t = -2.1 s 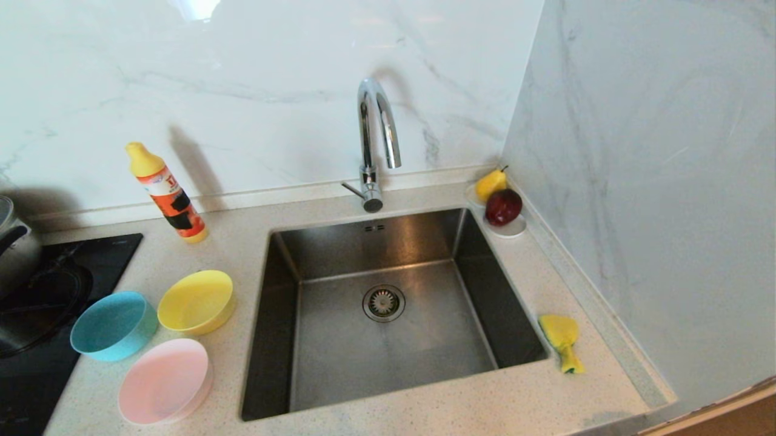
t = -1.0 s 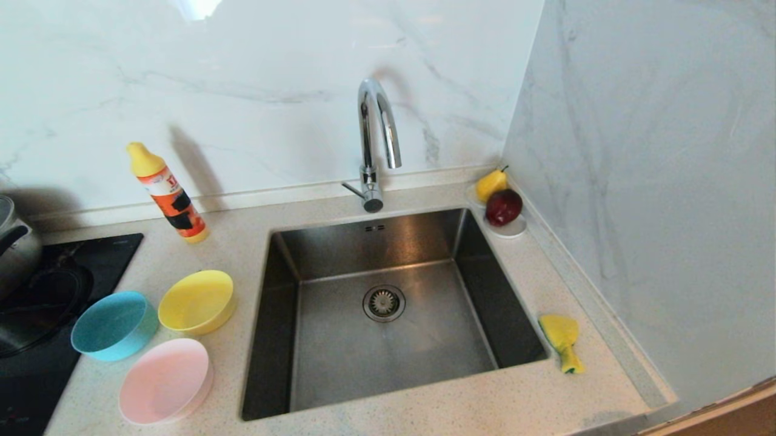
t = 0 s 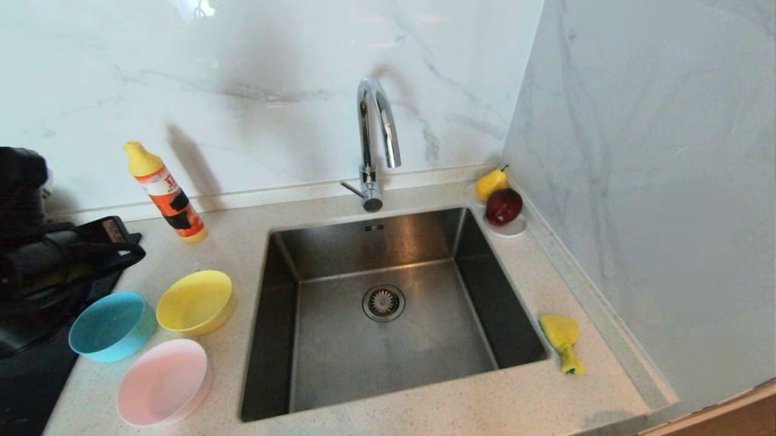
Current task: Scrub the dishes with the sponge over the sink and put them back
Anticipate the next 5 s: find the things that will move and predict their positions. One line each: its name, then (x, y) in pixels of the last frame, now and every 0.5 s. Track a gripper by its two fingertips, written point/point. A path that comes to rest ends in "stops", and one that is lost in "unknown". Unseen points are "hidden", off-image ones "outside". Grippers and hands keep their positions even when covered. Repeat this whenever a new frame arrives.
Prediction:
yellow and orange dish soap bottle: (169, 195) (169, 195) (169, 195) (169, 195) (169, 195) (169, 195) (168, 194) (167, 191) (167, 190) (167, 189) (154, 171)
robot's left gripper: (107, 247)/(113, 245) (118, 260)/(161, 243) (125, 262)/(178, 240) (131, 245)/(185, 226) (133, 238)/(187, 222) (144, 226)/(195, 212) (149, 218)/(199, 206) (153, 211)/(201, 199) (154, 212)/(202, 201) (168, 211)/(192, 205) (160, 198)/(185, 192)

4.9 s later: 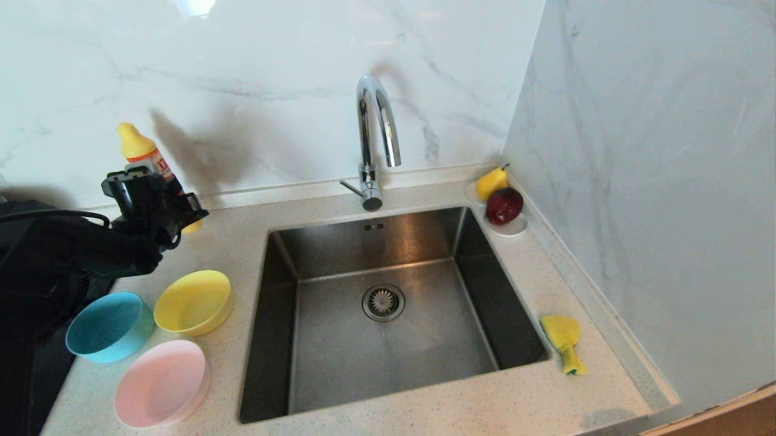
yellow and orange dish soap bottle: (161, 180) (108, 112) (50, 36) (76, 5) (158, 4) (266, 9) (433, 26) (524, 77) (584, 140) (537, 200) (518, 237)
robot's left gripper: (164, 202)/(188, 196) (123, 148)/(153, 141) (64, 69)/(107, 65) (86, 4)/(138, 11) outside outside (404, 21)/(443, 59) (471, 93)/(500, 131) (482, 152)/(504, 187) (461, 204)/(477, 238) (455, 228)/(468, 260)

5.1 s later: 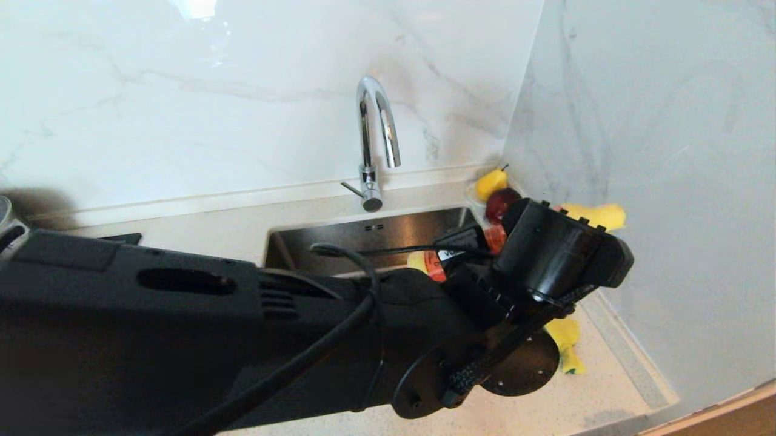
yellow and orange dish soap bottle: (515, 242) (510, 271) (505, 299) (503, 311) (501, 320) (500, 327) stops
robot's left gripper: (453, 232)/(466, 263) (459, 255)/(466, 285) (455, 277)/(459, 304) (460, 292)/(461, 319) (457, 298)/(456, 325) stops

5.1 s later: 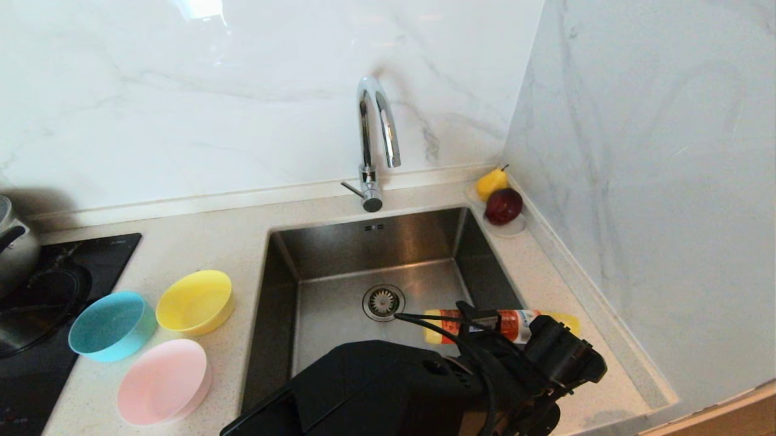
yellow and orange dish soap bottle: (501, 327) (501, 325) (501, 325) (501, 325) (500, 326) (500, 326) (504, 306) (527, 261) (564, 185) (532, 109) (491, 34)
robot's left gripper: (459, 303)/(457, 328) (459, 301)/(458, 325) (459, 300)/(457, 324) (459, 300)/(458, 325) (459, 303)/(457, 327) (458, 304)/(456, 328) (460, 290)/(464, 314) (471, 258)/(485, 283) (496, 197)/(521, 221) (493, 142)/(527, 162) (446, 53)/(489, 67)

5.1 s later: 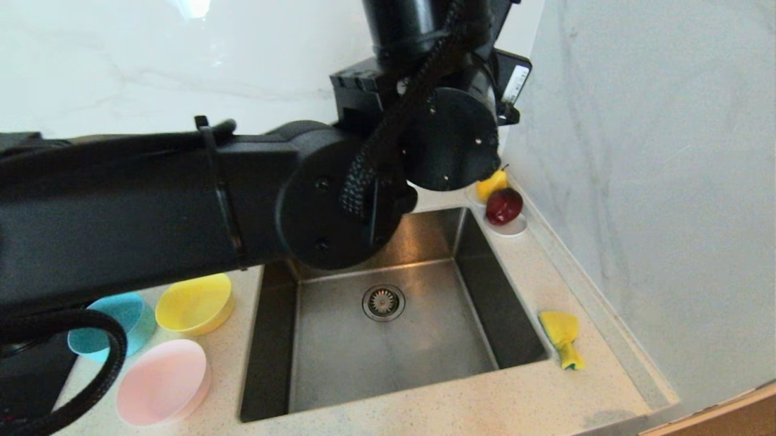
yellow and orange dish soap bottle: (485, 24) (338, 5) (204, 4) (84, 12) (72, 52) (67, 94) (76, 135) (99, 170) (119, 187) (129, 193) (135, 194)
robot's left gripper: (436, 43)/(480, 57) outside outside (82, 16)/(129, 16) (26, 81)/(70, 73) (43, 133)/(81, 124) (69, 180)/(102, 170) (95, 205)/(123, 194) (113, 216)/(138, 205) (120, 220)/(145, 209) (130, 217)/(153, 206)

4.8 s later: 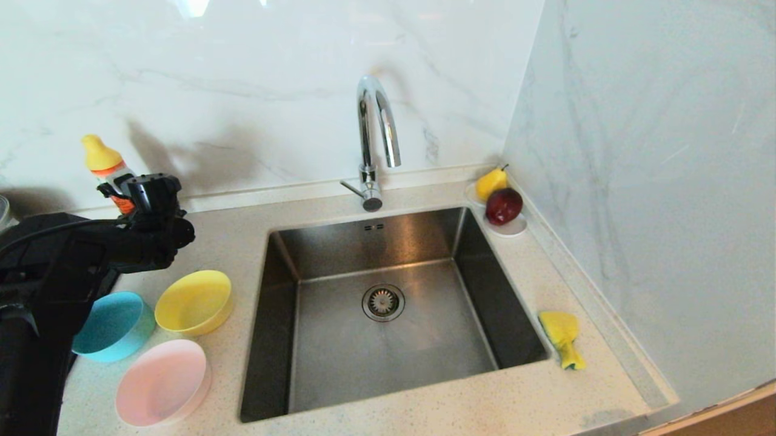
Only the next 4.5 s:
robot's left gripper: (123, 217)/(146, 206) (136, 219)/(158, 208) (136, 221)/(161, 209) (116, 209)/(157, 189) (33, 133)/(91, 110) (1, 60)/(5, 60) (22, 215)/(23, 215) outside outside outside

